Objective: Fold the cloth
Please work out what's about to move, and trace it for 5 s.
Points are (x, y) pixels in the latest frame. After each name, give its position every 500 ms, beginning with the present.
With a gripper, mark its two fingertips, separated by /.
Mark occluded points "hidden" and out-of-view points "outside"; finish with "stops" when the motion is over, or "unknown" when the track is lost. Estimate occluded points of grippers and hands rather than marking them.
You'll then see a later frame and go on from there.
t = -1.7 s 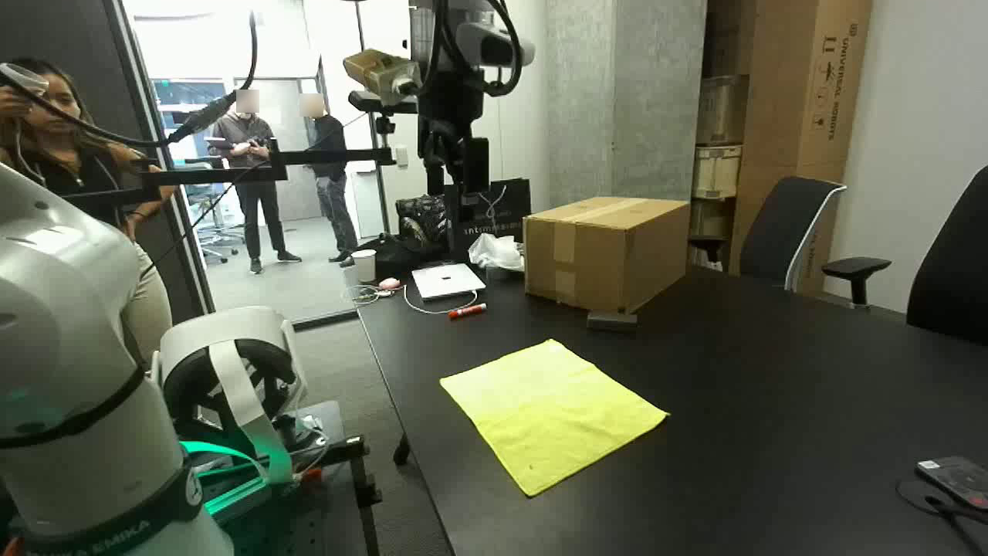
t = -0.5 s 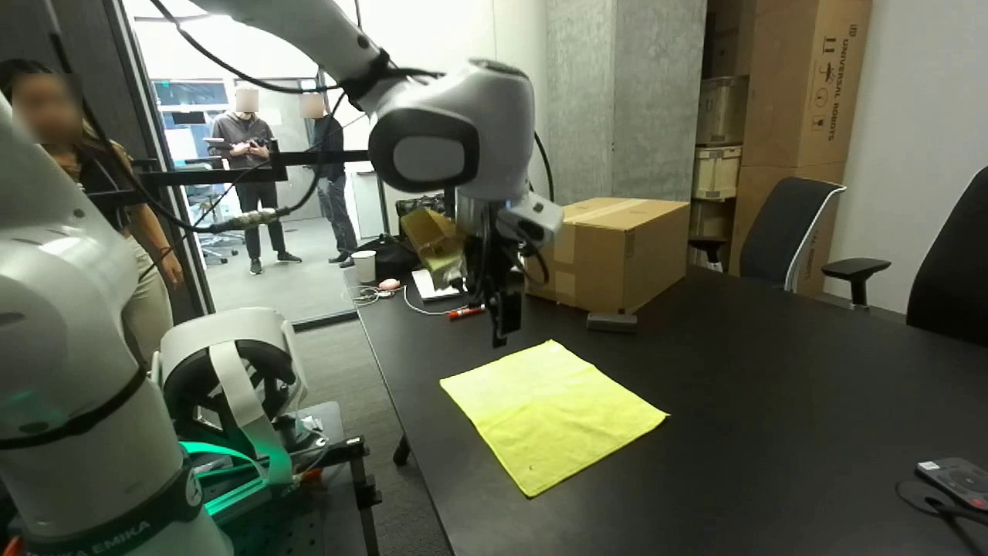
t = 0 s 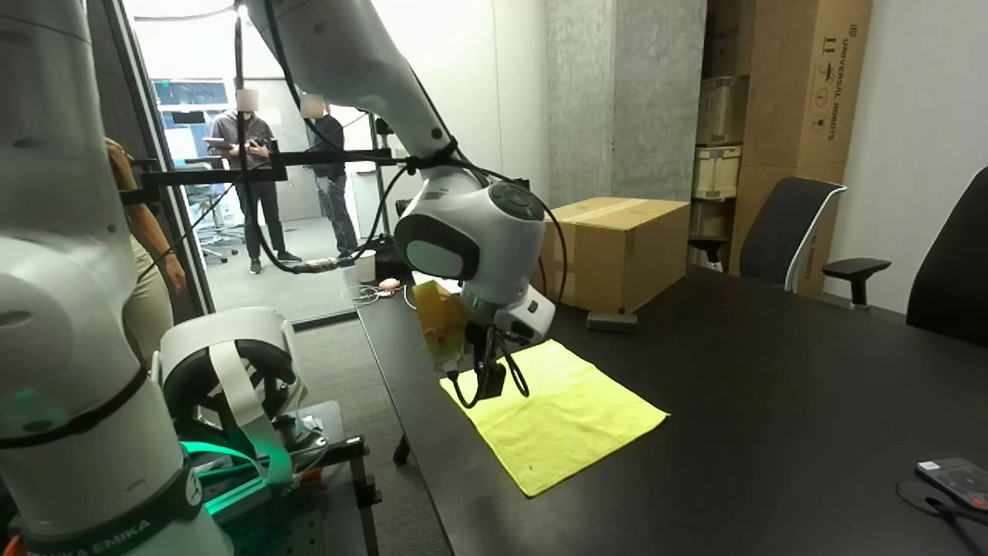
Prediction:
yellow cloth: (551, 414) (551, 414) (551, 414) (551, 414) (551, 414) (553, 411) (556, 408) (557, 401) (560, 395) (565, 392) (574, 391)
gripper: (480, 398)/(464, 356) (490, 440)/(475, 396) (521, 474)/(505, 429) (524, 496)/(513, 451) (527, 500)/(517, 454) (535, 482)/(529, 456) (540, 460)/(539, 457) (546, 433)/(544, 430) (557, 394)/(556, 393) (575, 374)/(574, 373) (601, 375)/(600, 374)

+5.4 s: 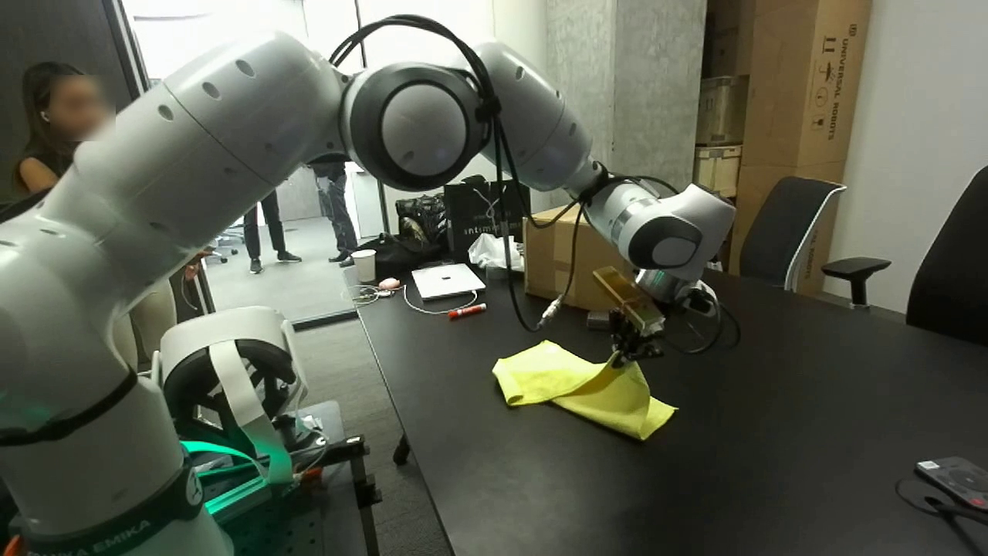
gripper: (617, 370)/(616, 368) (625, 376)/(613, 361) (619, 376)/(591, 345) (556, 365)/(523, 339) (509, 386)/(474, 363) (494, 390)/(460, 369) (495, 389)/(460, 371) (508, 397)/(471, 380) (516, 395)/(480, 379) (505, 382)/(470, 366) (500, 391)/(466, 372)

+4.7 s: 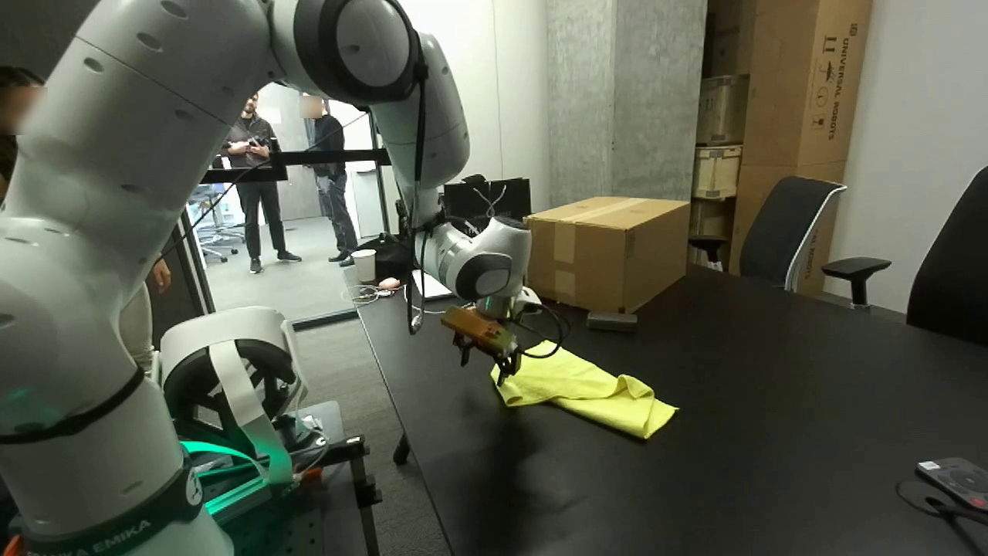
gripper: (500, 383)/(466, 366) (506, 392)/(472, 372) (514, 386)/(480, 368) (516, 395)/(482, 376) (512, 396)/(478, 376) (501, 394)/(486, 385) (494, 390)/(493, 390) (509, 367)/(508, 367) (523, 336)/(522, 336) (525, 317)/(524, 317) (526, 326)/(525, 326)

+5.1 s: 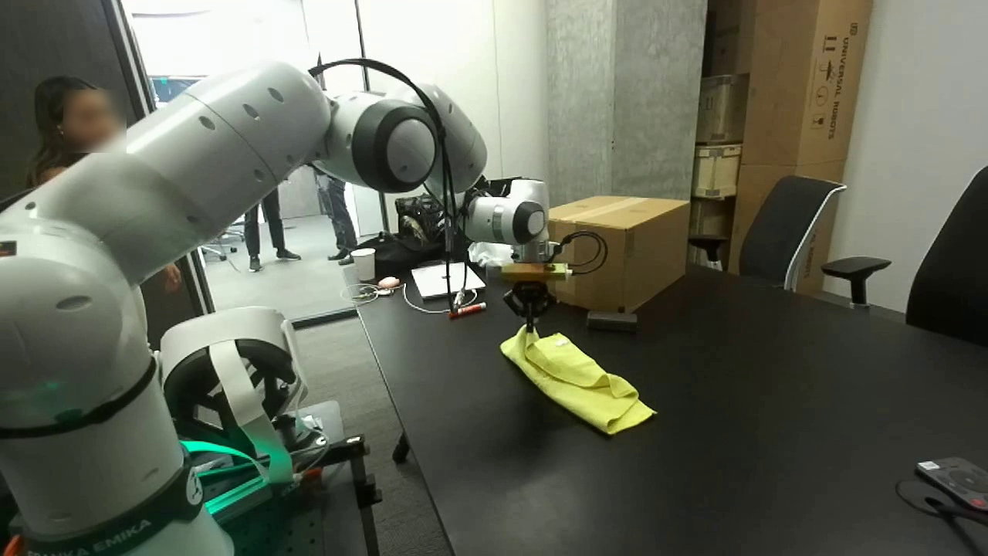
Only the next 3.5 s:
gripper: (532, 331)/(531, 331) (558, 322)/(556, 322) (591, 334)/(568, 334) (664, 377)/(621, 367) (675, 403)/(630, 379) (677, 380)/(632, 347) (645, 301)/(602, 267) (626, 220)/(578, 190)

